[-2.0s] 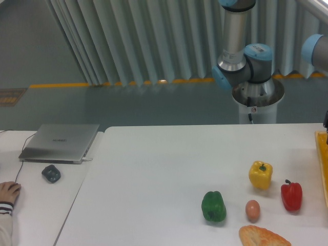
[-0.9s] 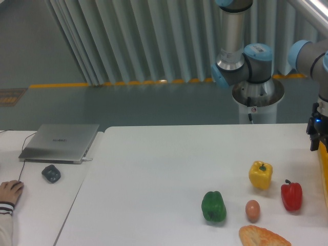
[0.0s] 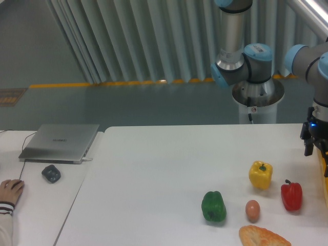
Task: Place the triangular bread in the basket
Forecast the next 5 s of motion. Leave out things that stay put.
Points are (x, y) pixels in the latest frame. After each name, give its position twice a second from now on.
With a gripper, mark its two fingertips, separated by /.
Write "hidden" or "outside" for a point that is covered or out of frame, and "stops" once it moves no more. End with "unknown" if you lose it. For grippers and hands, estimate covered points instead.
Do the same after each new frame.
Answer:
gripper: (326, 175)/(307, 156) (322, 186)/(298, 168) (317, 198)/(292, 180) (290, 214)/(271, 194) (285, 219)/(267, 198) (284, 227)/(267, 206) (279, 233)/(263, 212) (275, 241)/(260, 220) (272, 245)/(258, 223) outside/(258, 227) outside/(259, 231)

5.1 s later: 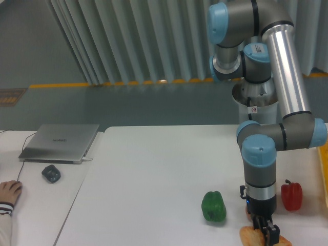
triangular bread: (264, 242) (274, 228) (285, 215) (302, 192) (320, 171) (326, 156) hidden hidden hidden hidden hidden
gripper: (268, 245)/(261, 234) (269, 239)/(264, 233) (281, 219)/(274, 214) (305, 190)/(297, 184) outside/(325, 163) outside outside outside outside outside (324, 158)/(316, 135)

